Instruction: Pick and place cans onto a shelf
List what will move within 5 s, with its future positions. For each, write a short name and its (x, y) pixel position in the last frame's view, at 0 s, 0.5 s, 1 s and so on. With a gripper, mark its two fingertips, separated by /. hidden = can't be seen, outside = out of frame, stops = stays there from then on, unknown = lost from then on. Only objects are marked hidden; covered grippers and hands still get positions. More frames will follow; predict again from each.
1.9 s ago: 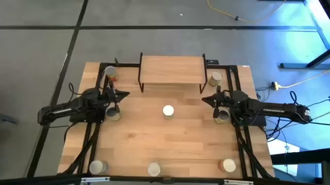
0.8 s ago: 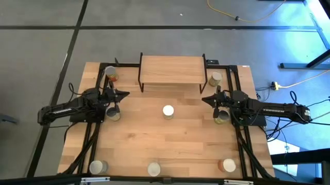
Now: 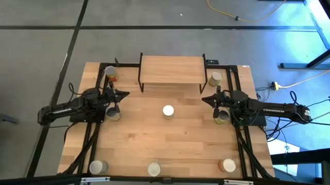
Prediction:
robot's left gripper: (130, 93)/(130, 93) (130, 93)/(130, 93) (127, 87)/(127, 87) (122, 77)/(122, 77) (119, 74)/(120, 74) (115, 76)/(117, 77) (110, 75)/(113, 75) (112, 76)/(114, 76) (112, 74)/(115, 74) (115, 73)/(117, 73) (116, 71)/(118, 70)
robot's right gripper: (201, 100)/(202, 99) (202, 98)/(202, 97) (203, 92)/(204, 91) (209, 86)/(209, 85) stops

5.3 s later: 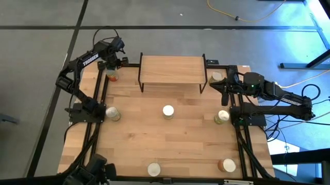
can with red-orange label: (111, 73) (111, 73) (111, 73) (111, 73) (111, 73) (111, 73) (111, 74) (111, 77) (112, 81) (115, 82) (117, 78)
robot's left gripper: (115, 69)/(117, 69) (115, 69)/(117, 69) (114, 72)/(116, 71) (114, 72)/(116, 71) (114, 71)/(116, 71) (114, 71)/(116, 71) (114, 74)/(116, 73) (115, 76)/(115, 76) (115, 78)/(115, 78) (118, 80)/(118, 80) (117, 77)/(117, 77)

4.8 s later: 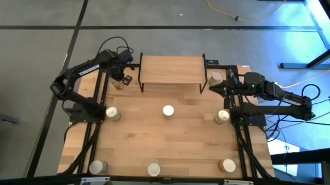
can with red-orange label: (117, 82) (117, 68) (135, 57) (141, 60) (146, 63) (149, 66) stops
robot's left gripper: (119, 80)/(119, 80) (116, 68)/(116, 68) (132, 57)/(132, 57) (148, 61)/(148, 61) (149, 65)/(149, 65) (148, 67)/(148, 67) (148, 67)/(148, 67) (148, 64)/(149, 66) (146, 62)/(147, 63) (149, 71)/(149, 72) (146, 74)/(146, 74)

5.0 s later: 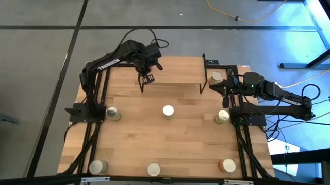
can with red-orange label: (147, 66) (147, 64) (148, 59) stops
robot's left gripper: (146, 74)/(146, 74) (143, 69)/(143, 69) (144, 62)/(144, 62) (145, 68)/(145, 68) (147, 63)/(147, 63) (146, 59)/(146, 59) (148, 66)/(148, 66) (137, 81)/(137, 81) (129, 95)/(129, 95) (130, 97)/(130, 97) (130, 97)/(130, 97)
robot's right gripper: (209, 87)/(209, 86) (209, 88)/(209, 86) (209, 88)/(209, 86) (209, 88)/(209, 86) (209, 88)/(209, 86) (209, 88)/(209, 87) (209, 88)/(209, 87) (213, 91)/(213, 90) (223, 90)/(223, 89) (224, 89)/(224, 88) (223, 83)/(224, 83)

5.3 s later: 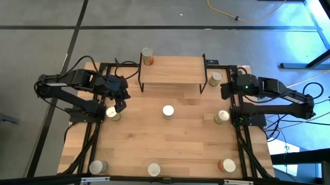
robot's right gripper: (220, 85)/(220, 85) (219, 87)/(221, 86) (219, 79)/(222, 78) (217, 80)/(220, 79) (215, 80)/(217, 78) (215, 80)/(217, 79) (216, 81)/(218, 79) (216, 77)/(218, 76) (219, 80)/(220, 78) (216, 81)/(217, 78) (216, 81)/(217, 79)

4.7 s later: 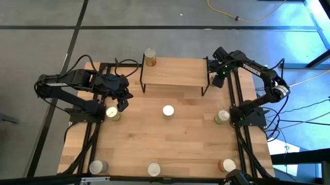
can with green label: (216, 79) (216, 79) (216, 77) (219, 74) (223, 69) (218, 65) (202, 68) (193, 73) stops
robot's right gripper: (217, 81)/(218, 78) (216, 79)/(217, 77) (216, 78)/(216, 77) (220, 75)/(220, 75) (227, 70)/(227, 70) (223, 64)/(223, 64) (202, 69)/(202, 69) (194, 77)/(194, 77) (192, 75)/(192, 73) (191, 67)/(191, 65) (200, 58)/(200, 58)

